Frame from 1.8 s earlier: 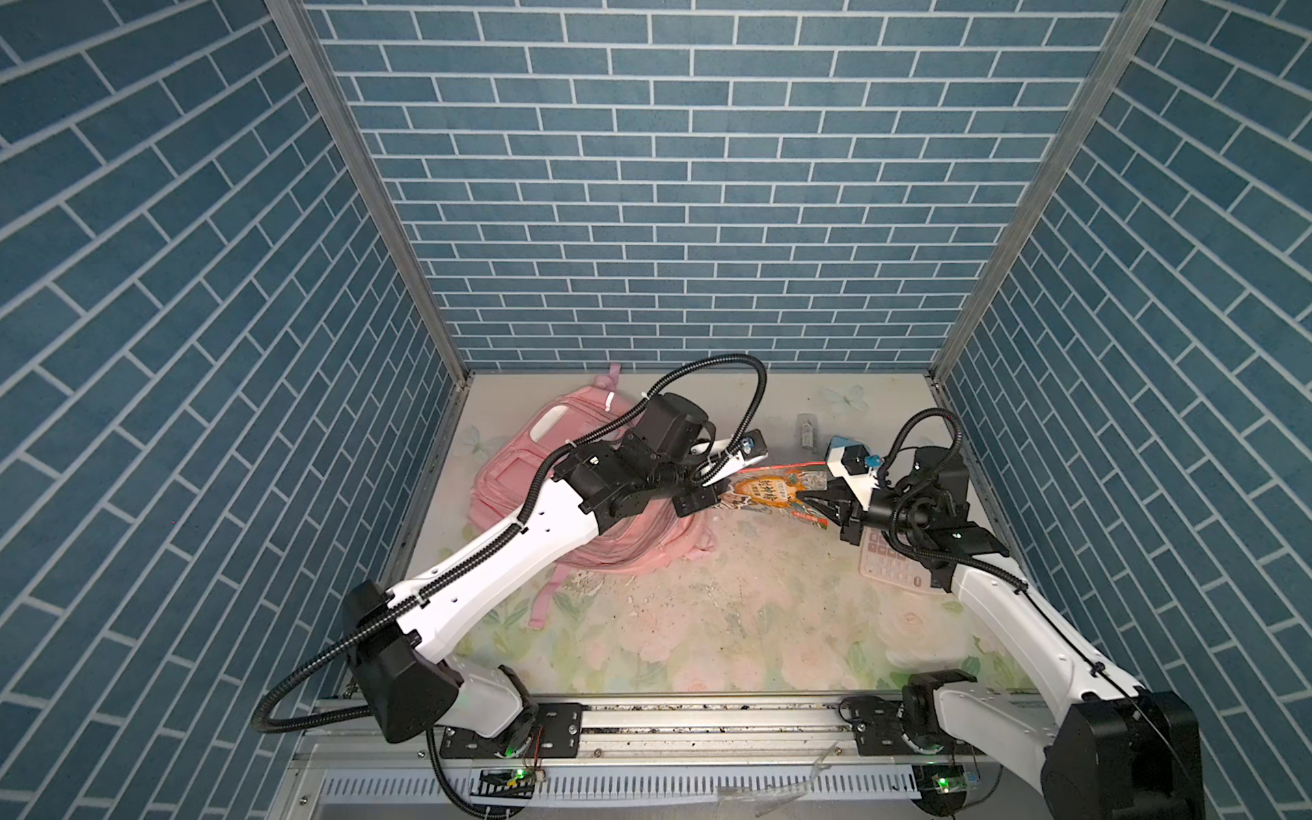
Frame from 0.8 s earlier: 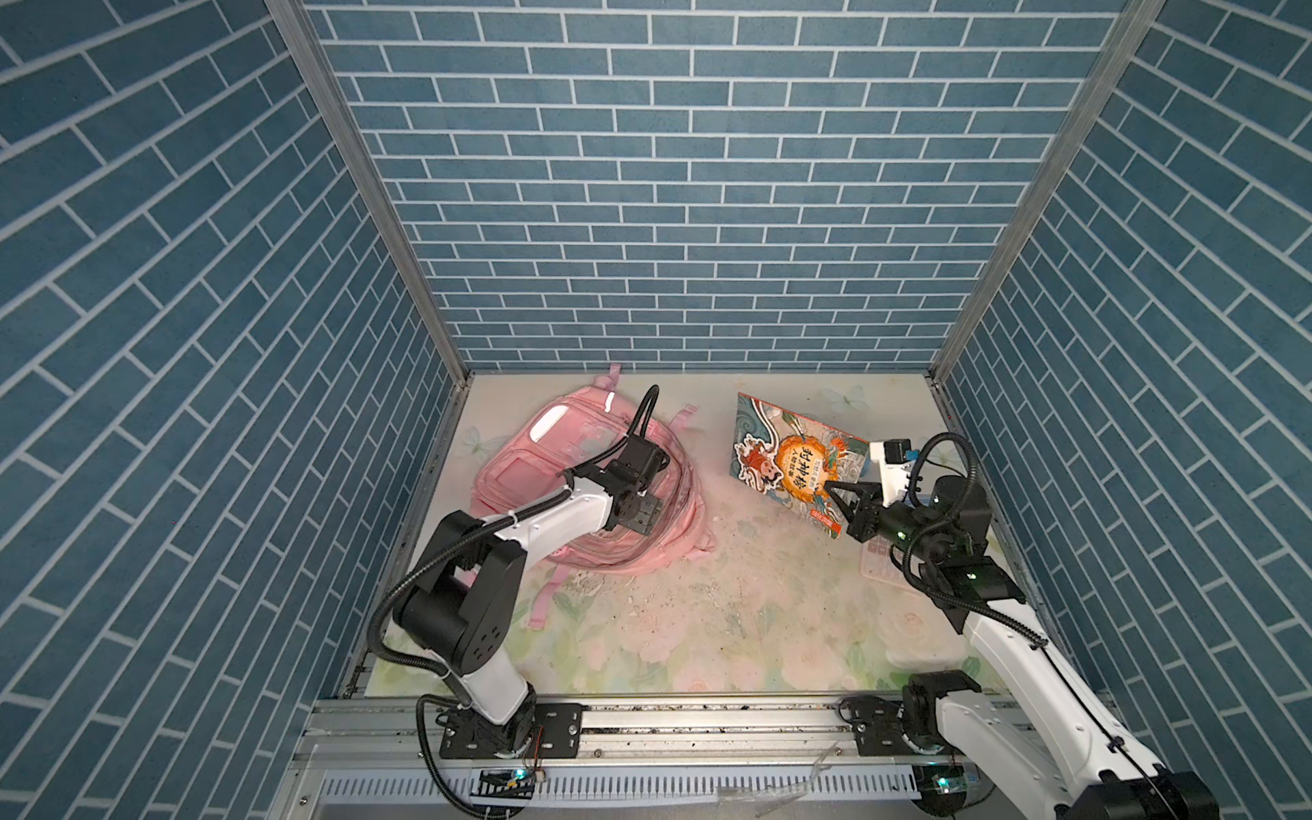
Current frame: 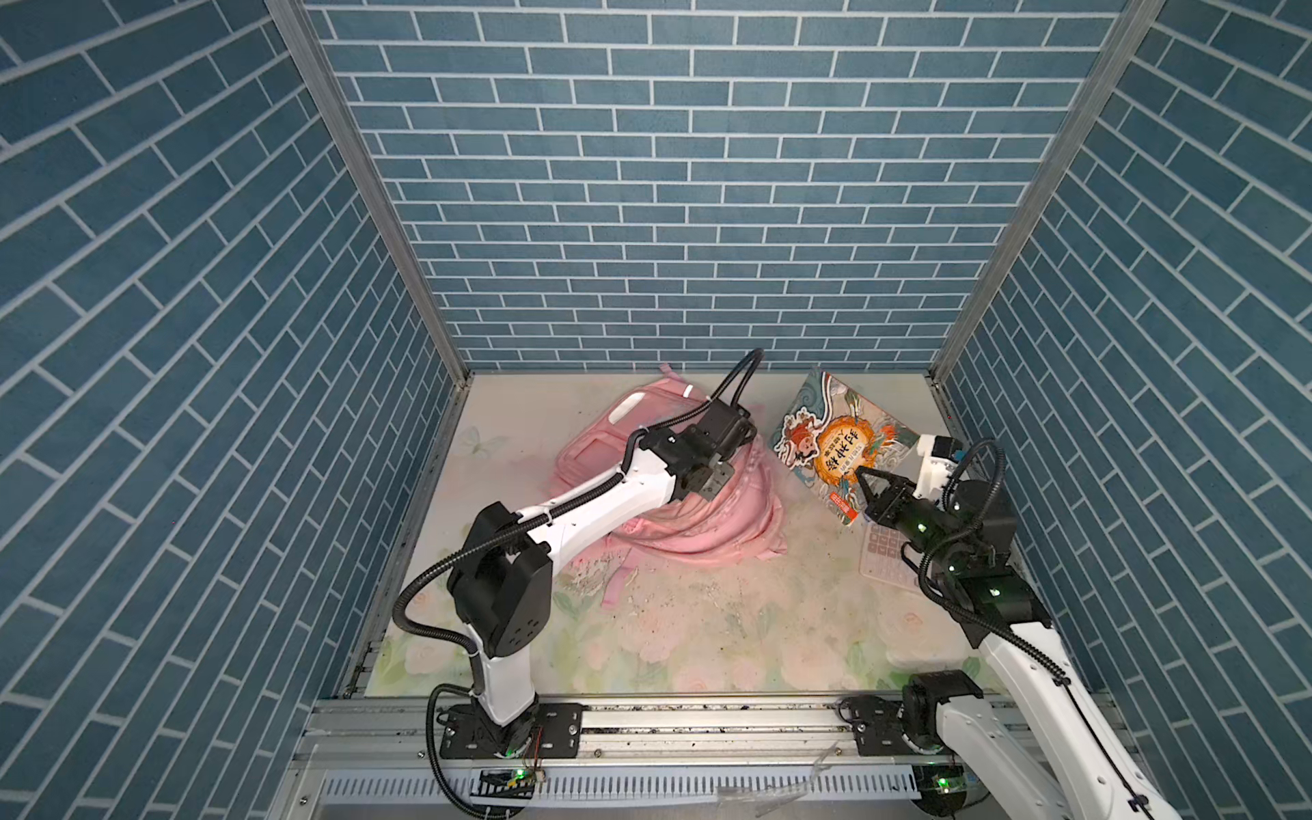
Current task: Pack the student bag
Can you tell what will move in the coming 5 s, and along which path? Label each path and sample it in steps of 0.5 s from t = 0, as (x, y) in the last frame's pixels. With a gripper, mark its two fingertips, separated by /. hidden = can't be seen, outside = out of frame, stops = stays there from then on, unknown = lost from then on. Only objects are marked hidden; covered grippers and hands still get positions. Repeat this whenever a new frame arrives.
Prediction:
pink backpack: (672, 474) (684, 474) (696, 475) (701, 476) (701, 476) (694, 476) (682, 477) (669, 479) (680, 478) (689, 476) (688, 469)
colorful illustrated book: (843, 447) (813, 464) (784, 480) (750, 480) (722, 476) (703, 478) (696, 478) (691, 478) hidden hidden hidden
left gripper: (722, 484)/(715, 488) (722, 463)/(715, 467) (722, 442)/(715, 446) (722, 433)/(715, 437) (720, 435)/(714, 439) (708, 438)/(702, 442) (687, 440)/(681, 444) (684, 468)/(678, 473) (722, 490)/(710, 494) (681, 498)/(671, 508) (615, 507)/(612, 522)
right gripper: (857, 469)/(855, 476) (830, 482)/(828, 488) (804, 494)/(802, 501) (770, 489)/(768, 495) (743, 477)/(741, 483) (738, 474)/(739, 484) (750, 471)/(756, 488) (801, 479)/(809, 503) (804, 501)/(814, 523) (788, 521)/(798, 539) (771, 522)/(779, 534)

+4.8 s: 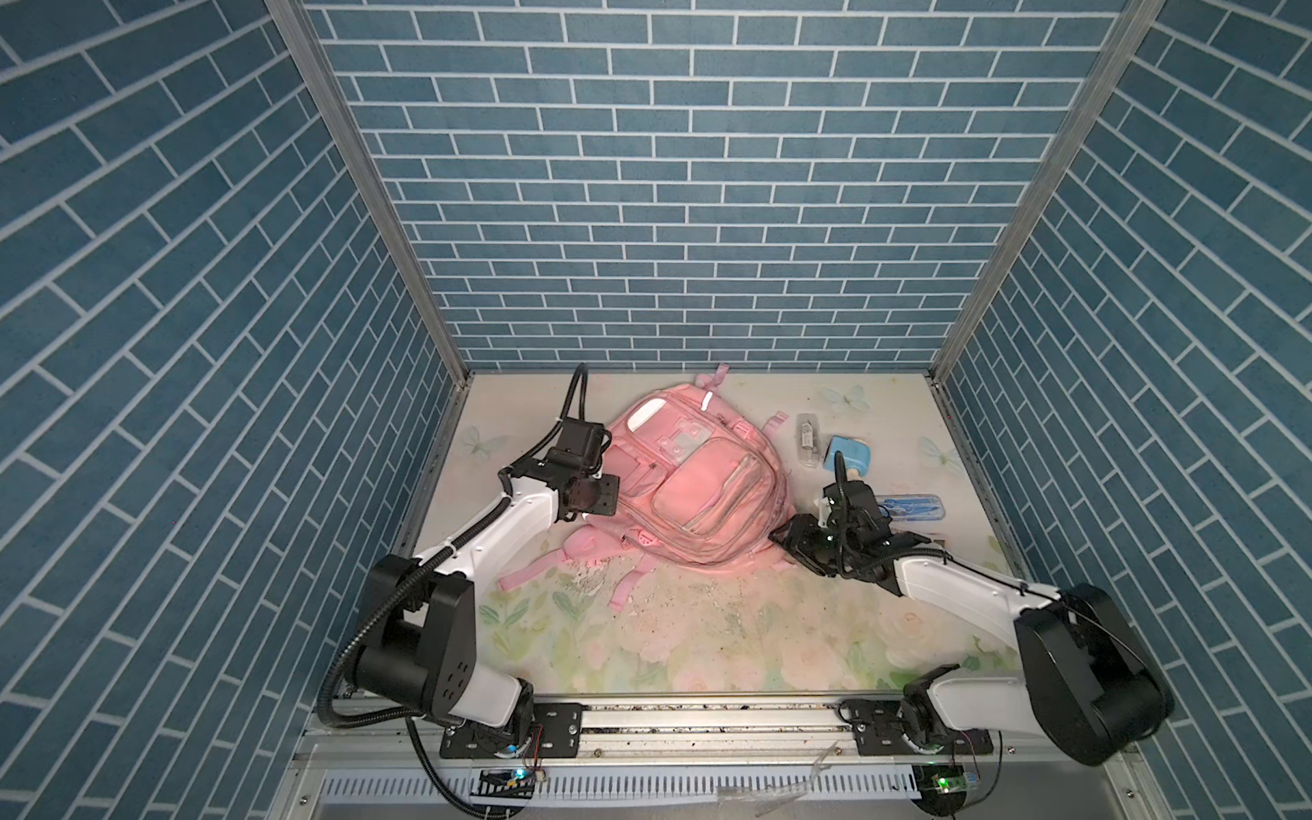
pink backpack: (693, 474) (678, 461) (674, 453) (674, 453) (674, 453) (675, 458) (683, 474) (685, 475) stops
left gripper: (617, 498)/(613, 515) (612, 526)/(611, 538) (619, 529)/(617, 537) (632, 534)/(629, 541) (644, 540)/(640, 546) (656, 547)/(651, 553) (679, 568)/(675, 574) (685, 563)/(681, 569) (695, 553)/(690, 559) stops
right gripper: (771, 533)/(781, 547) (771, 499)/(775, 507) (771, 459)/(773, 465) (779, 484)/(787, 498) (786, 508)/(798, 530) (763, 528)/(779, 548) (737, 537)/(751, 553) (750, 537)/(763, 553) (742, 549)/(753, 563) (724, 552)/(731, 564) (716, 541)/(721, 552)

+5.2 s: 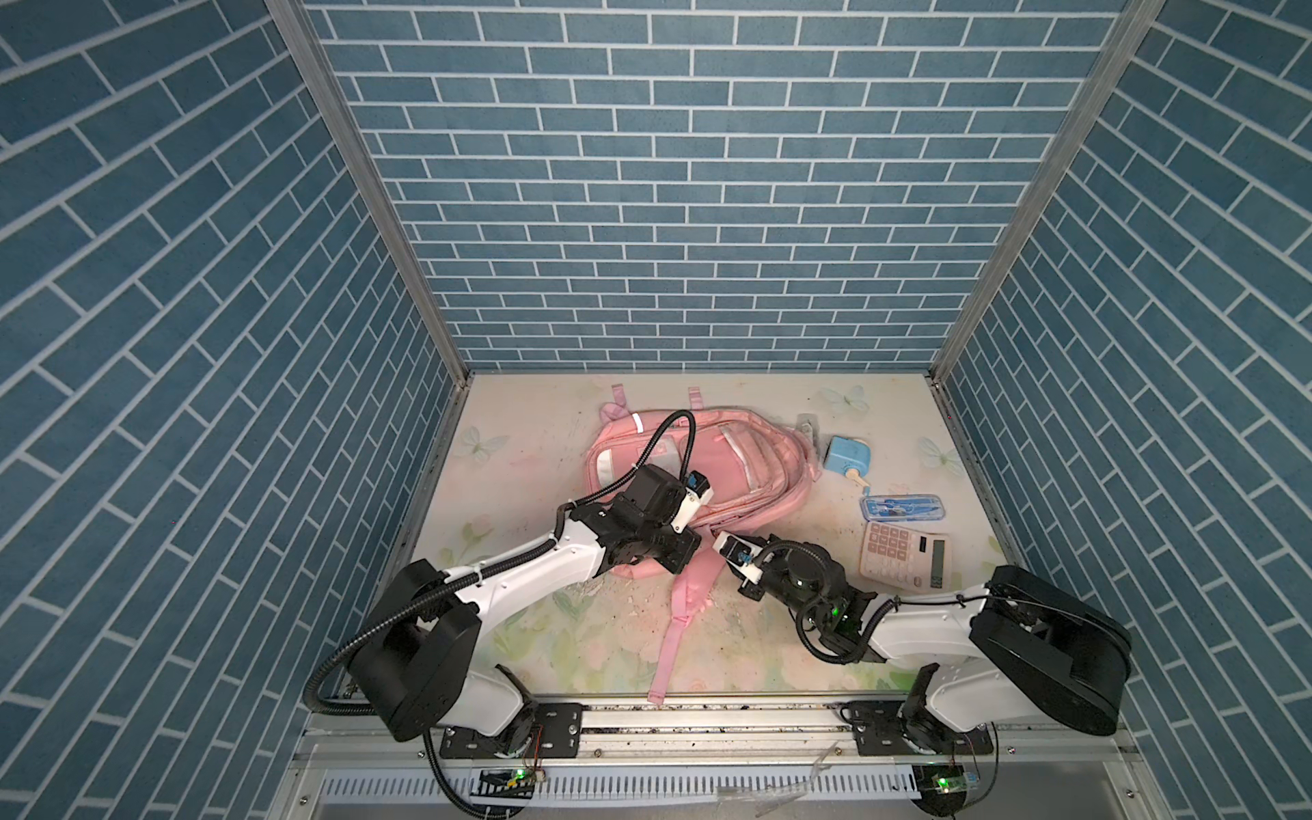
pink backpack: (693, 478) (693, 478) (690, 479) (685, 474) (676, 460) (670, 452) (664, 456) (655, 461) (651, 461) stops
left gripper: (699, 547)/(693, 553) (699, 547)/(693, 553) (694, 551)/(688, 557) (680, 548)/(673, 554) (653, 528)/(648, 535) (646, 519)/(644, 525) (669, 530)/(672, 537) (680, 528)/(683, 534) (673, 527)/(675, 534) (655, 521)/(656, 528) (636, 514)/(636, 520)
right gripper: (713, 537)/(718, 547) (713, 535)/(718, 544) (727, 534)/(731, 542) (746, 530)/(751, 538) (742, 520)/(746, 528) (721, 514)/(725, 521) (717, 524)/(721, 530) (710, 532)/(714, 538) (729, 522)/(733, 528) stops

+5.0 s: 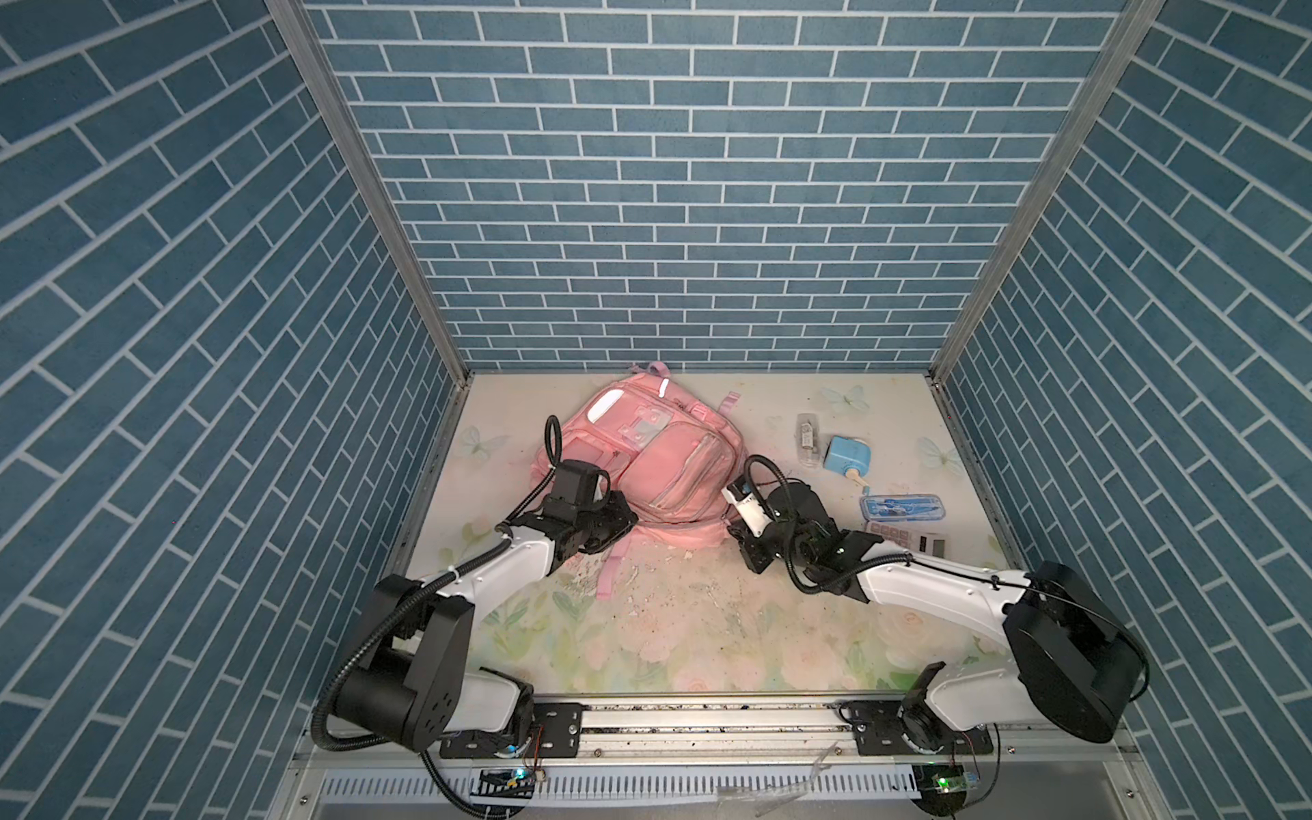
left gripper: (636, 515)/(636, 521) (636, 501)/(636, 509) (662, 514)/(664, 522) (664, 528)/(666, 536) (654, 530)/(655, 538) (634, 529)/(634, 537) (614, 515)/(614, 523) (628, 501)/(625, 512) (690, 517)/(680, 534) (696, 531)/(689, 541) (694, 535)/(689, 541)
right gripper: (728, 525)/(732, 531) (699, 521)/(703, 527) (693, 526)/(697, 533) (693, 540)/(697, 546) (707, 529)/(711, 535) (733, 508)/(737, 514) (735, 507)/(739, 513) (722, 518)/(726, 524) stops

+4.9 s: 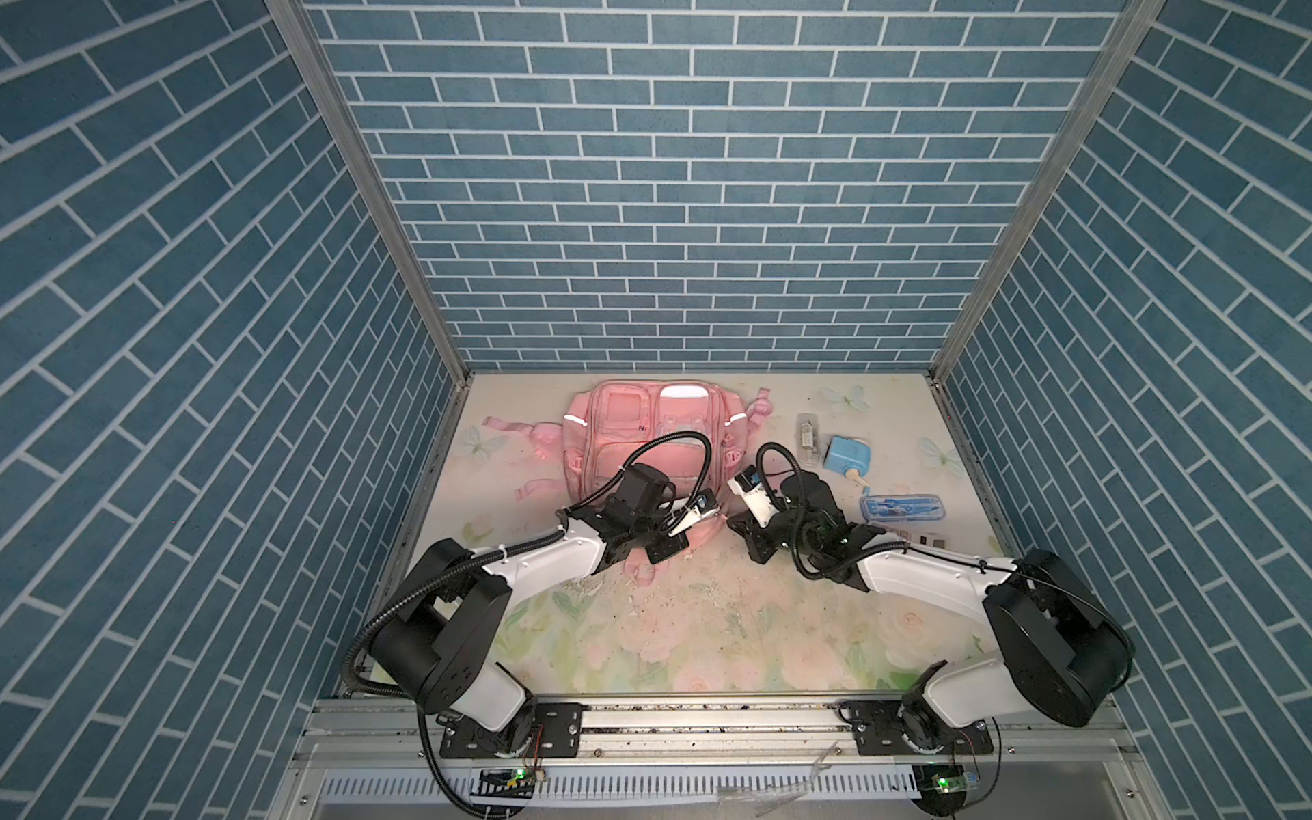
pink backpack: (654, 465) (660, 476) (666, 487) (669, 492) (672, 497) (672, 498) (672, 498) (672, 498) (668, 499) (658, 505) (650, 510)
left gripper: (693, 535)/(689, 541) (691, 549)/(687, 555) (690, 550)/(685, 559) (691, 537)/(685, 551) (693, 523)/(685, 543) (720, 513)/(708, 529) (743, 511)/(726, 517) (738, 512)/(721, 516) (733, 508)/(724, 510) (715, 496)/(707, 499) (695, 498)/(687, 502)
right gripper: (728, 519)/(732, 525) (752, 502)/(756, 508) (766, 493)/(772, 502) (769, 492)/(777, 506) (772, 490)/(782, 510) (774, 484)/(786, 504) (784, 486)/(794, 506) (784, 493)/(794, 513) (777, 499)/(788, 519) (764, 504)/(776, 524) (740, 480)/(748, 498)

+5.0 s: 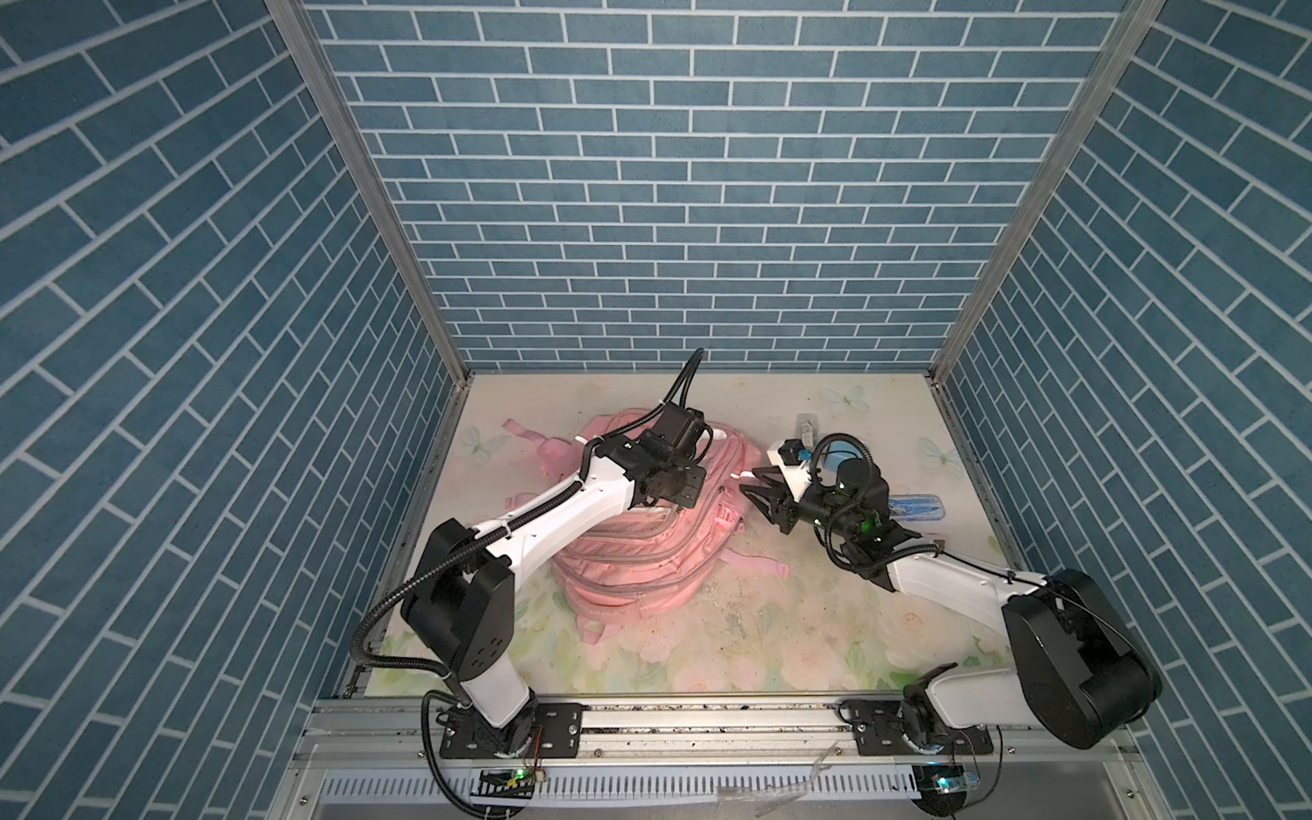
left gripper: (695, 498)/(687, 502) (690, 495)/(682, 499) (686, 499)/(678, 503) (685, 495)/(676, 500) (685, 493)/(676, 497) (683, 486)/(676, 491) (686, 479)/(681, 485) (694, 478)/(690, 485) (695, 477)/(691, 484) (690, 471)/(687, 479) (701, 469)/(699, 478)
right gripper: (740, 480)/(748, 498) (732, 489)/(732, 507) (725, 493)/(724, 508) (724, 499)/(724, 506) (721, 500)/(721, 506) (719, 497)/(720, 503) (725, 486)/(727, 492) (737, 480)/(740, 487) (736, 494)/(740, 501) (731, 503)/(733, 509) (742, 488)/(744, 494)

